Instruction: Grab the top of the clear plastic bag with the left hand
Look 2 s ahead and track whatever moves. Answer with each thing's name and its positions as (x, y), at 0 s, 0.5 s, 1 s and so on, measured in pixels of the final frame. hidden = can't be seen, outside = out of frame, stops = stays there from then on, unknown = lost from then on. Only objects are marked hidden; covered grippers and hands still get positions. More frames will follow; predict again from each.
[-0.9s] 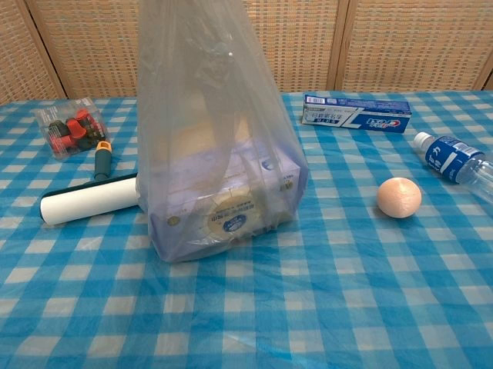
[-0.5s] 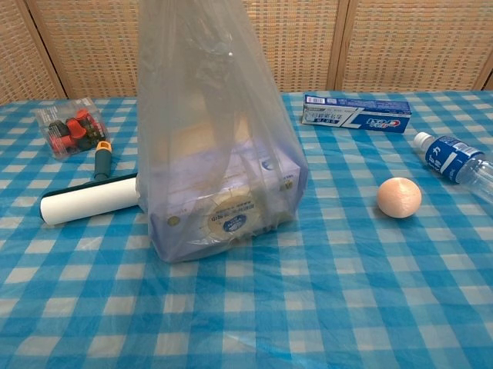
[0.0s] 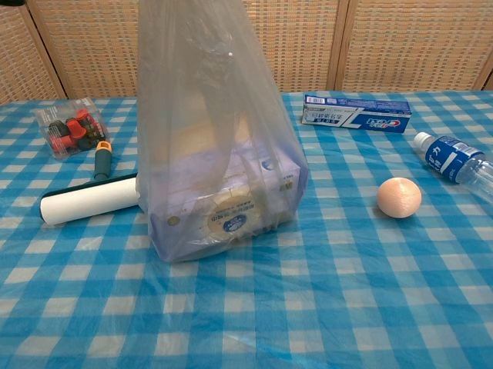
clear plastic bag with packages: (214, 135) (216, 135) (224, 144) (229, 148) (230, 146)

